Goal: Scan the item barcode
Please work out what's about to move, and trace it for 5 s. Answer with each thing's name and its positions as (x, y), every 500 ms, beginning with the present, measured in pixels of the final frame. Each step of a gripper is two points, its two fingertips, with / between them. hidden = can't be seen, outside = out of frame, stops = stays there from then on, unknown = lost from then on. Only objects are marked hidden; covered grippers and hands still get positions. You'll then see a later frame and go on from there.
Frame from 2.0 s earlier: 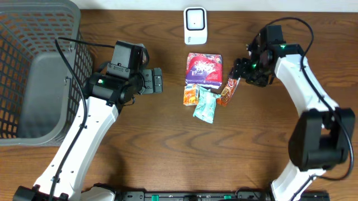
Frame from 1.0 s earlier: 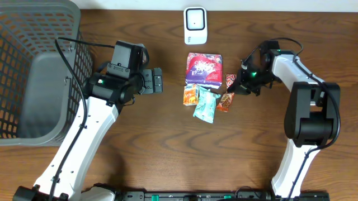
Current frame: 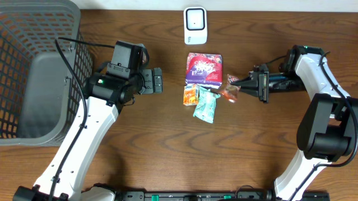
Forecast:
red-orange candy bar: (230, 89) (230, 90) (230, 91) (246, 103) (257, 112) (257, 112) (257, 112) (246, 106) (242, 103) (241, 100) (240, 96)
right gripper: (231, 83)/(235, 87) (232, 85)/(236, 88) (233, 86)/(237, 90) (247, 95)/(253, 99) (255, 103)/(266, 110) (257, 101)/(280, 114) (257, 106)/(273, 115) (242, 97)/(253, 101) (238, 91)/(250, 97) (236, 92)/(253, 103) (236, 87)/(254, 97)

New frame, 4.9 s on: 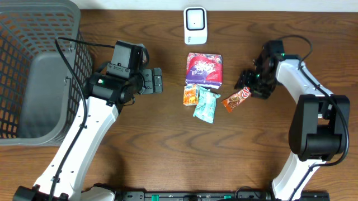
red-orange candy bar: (241, 96) (240, 95) (239, 95) (238, 94) (264, 95) (276, 101) (281, 106) (280, 107) (279, 107) (272, 105) (248, 90)
right gripper: (236, 87)/(255, 97) (236, 87)/(253, 98) (235, 86)/(252, 99) (236, 91)/(244, 97) (261, 88)/(269, 92) (258, 88)/(278, 94) (251, 91)/(281, 98) (254, 99)/(283, 106) (262, 110)/(281, 114) (263, 112)/(271, 114) (244, 100)/(248, 103)

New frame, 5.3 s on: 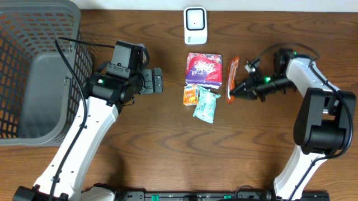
red-orange candy bar: (232, 80) (246, 94) (251, 99) (251, 99) (253, 102) (255, 104) stops
right gripper: (230, 93)/(233, 95) (252, 103)/(260, 110) (257, 103)/(264, 107) (253, 96)/(258, 98) (258, 93)/(267, 99) (254, 91)/(273, 100) (231, 88)/(260, 99) (218, 87)/(249, 99) (220, 92)/(250, 99) (224, 96)/(252, 99) (239, 101)/(256, 103)

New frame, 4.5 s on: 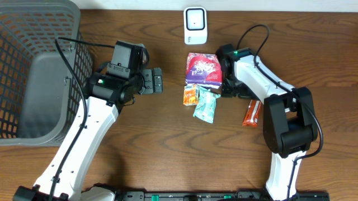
red-orange candy bar: (255, 104) (255, 104) (250, 101) (225, 89) (235, 96) (245, 104) (251, 108) (248, 107) (242, 105) (238, 104) (237, 103)
right gripper: (223, 95)/(252, 99) (238, 101)/(256, 103) (243, 100)/(252, 102) (223, 85)/(227, 88) (235, 90)/(245, 97) (247, 95)/(264, 107) (253, 101)/(271, 115) (246, 105)/(258, 117) (240, 104)/(251, 114) (243, 105)/(257, 116) (235, 103)/(254, 115)

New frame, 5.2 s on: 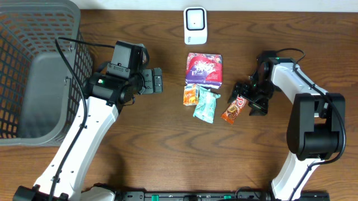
red-orange candy bar: (237, 103) (237, 103) (237, 101) (232, 41) (215, 25) (195, 21) (204, 22) (304, 43) (335, 78) stops
right gripper: (229, 101)/(250, 114) (229, 99)/(247, 111) (234, 103)/(240, 106) (228, 45)/(233, 48) (211, 28)/(216, 32) (191, 22)/(196, 27) (200, 22)/(205, 26) (301, 39)/(306, 44) (319, 45)/(342, 67) (253, 42)/(277, 56) (226, 70)/(253, 76)

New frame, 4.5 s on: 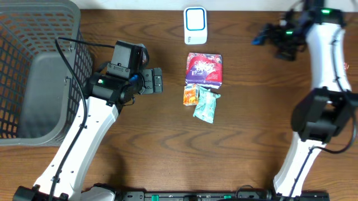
light teal packet: (206, 104) (206, 104) (206, 104) (206, 104) (218, 106) (222, 107) (222, 107) (221, 107) (216, 108) (208, 110) (202, 112)
right gripper: (253, 42)/(277, 56) (226, 70)/(253, 76) (198, 98)/(228, 96) (194, 106)/(217, 103) (215, 102)/(229, 104) (218, 98)/(236, 98) (209, 106)/(231, 101) (210, 116)/(224, 111) (210, 113)/(218, 112) (206, 108)/(213, 110) (206, 109)/(213, 112)

